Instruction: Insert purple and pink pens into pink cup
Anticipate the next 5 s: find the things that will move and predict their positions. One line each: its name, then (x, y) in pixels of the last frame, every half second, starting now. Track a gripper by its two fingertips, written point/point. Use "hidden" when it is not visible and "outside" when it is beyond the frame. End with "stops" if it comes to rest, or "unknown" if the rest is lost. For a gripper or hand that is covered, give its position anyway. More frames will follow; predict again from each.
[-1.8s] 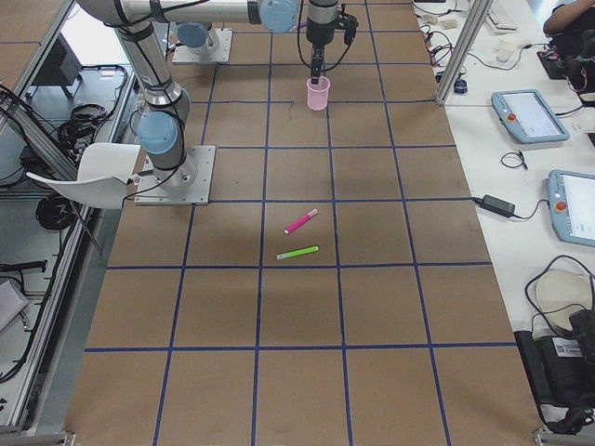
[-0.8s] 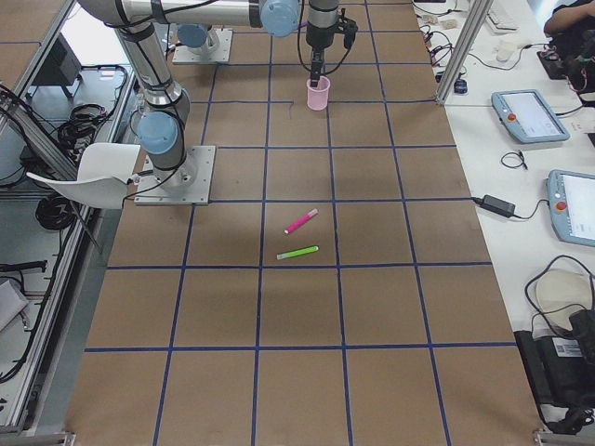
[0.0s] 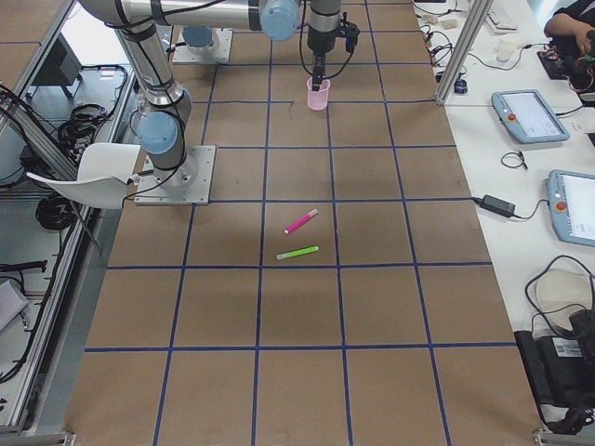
pink pen: (301, 221) (301, 221) (301, 221) (301, 221) (301, 221) (301, 221) (300, 221) (299, 222) (299, 219) (312, 171) (326, 122)
robot's left gripper: outside outside/(310, 1) (307, 0)/(315, 10) (306, 2)/(315, 10) (304, 7)/(315, 14) (305, 9)/(319, 16) (306, 14)/(317, 21) (302, 15)/(313, 21) (303, 17)/(313, 23) (306, 22)/(310, 24) (310, 19)/(312, 20)
robot's right gripper: (316, 71)/(315, 90) (312, 106)/(319, 129) (304, 157)/(320, 178) (287, 195)/(308, 211) (285, 209)/(306, 226) (285, 220)/(304, 236) (282, 221)/(298, 235) (287, 227)/(292, 232) (288, 228)/(291, 231) (305, 197)/(310, 200) (324, 138)/(328, 139)

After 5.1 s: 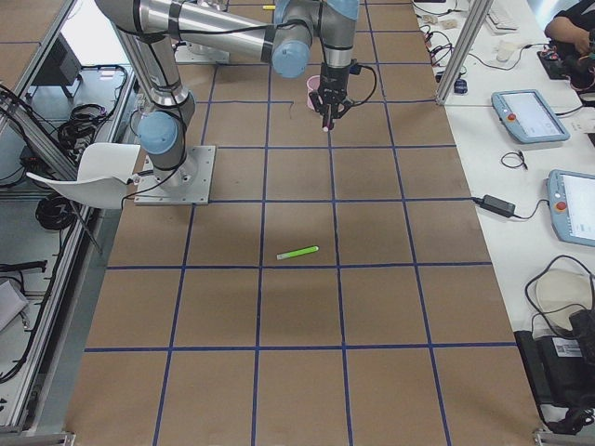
pink pen: (328, 113) (324, 102) (319, 90) (314, 78) (316, 84) (317, 91) stops
robot's left gripper: (311, 18)/(313, 19) (319, 10)/(321, 11) (326, 6)/(328, 7) (327, 8)/(328, 10) (327, 12)/(329, 13) (327, 13)/(329, 14) (328, 12)/(330, 13) (328, 19)/(330, 21) (326, 36)/(328, 38) (326, 48)/(328, 49) (329, 54)/(331, 56)
robot's right gripper: (325, 128)/(330, 129) (323, 93)/(328, 93) (314, 81)/(319, 81) (311, 83)/(316, 83) (314, 83)/(318, 82) (315, 84)/(320, 84) (308, 81)/(329, 78) (317, 76)/(341, 79) (325, 73)/(344, 84) (326, 69)/(331, 87) (320, 73)/(323, 92)

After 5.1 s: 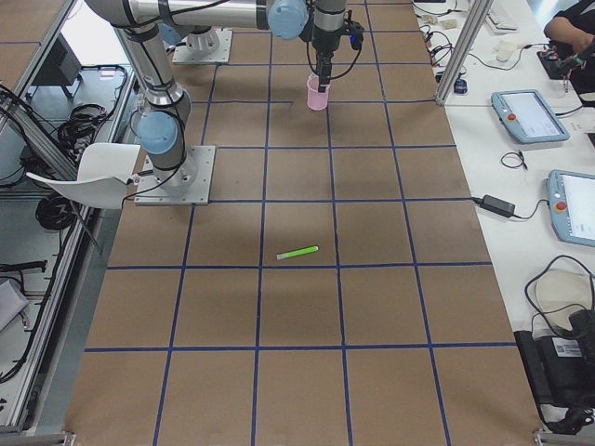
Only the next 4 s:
robot's left gripper: (330, 54)/(332, 56) (335, 57)/(337, 59) (335, 62)/(337, 64) (330, 55)/(339, 65) (331, 51)/(341, 62) (334, 24)/(343, 37) outside/(329, 3) outside outside

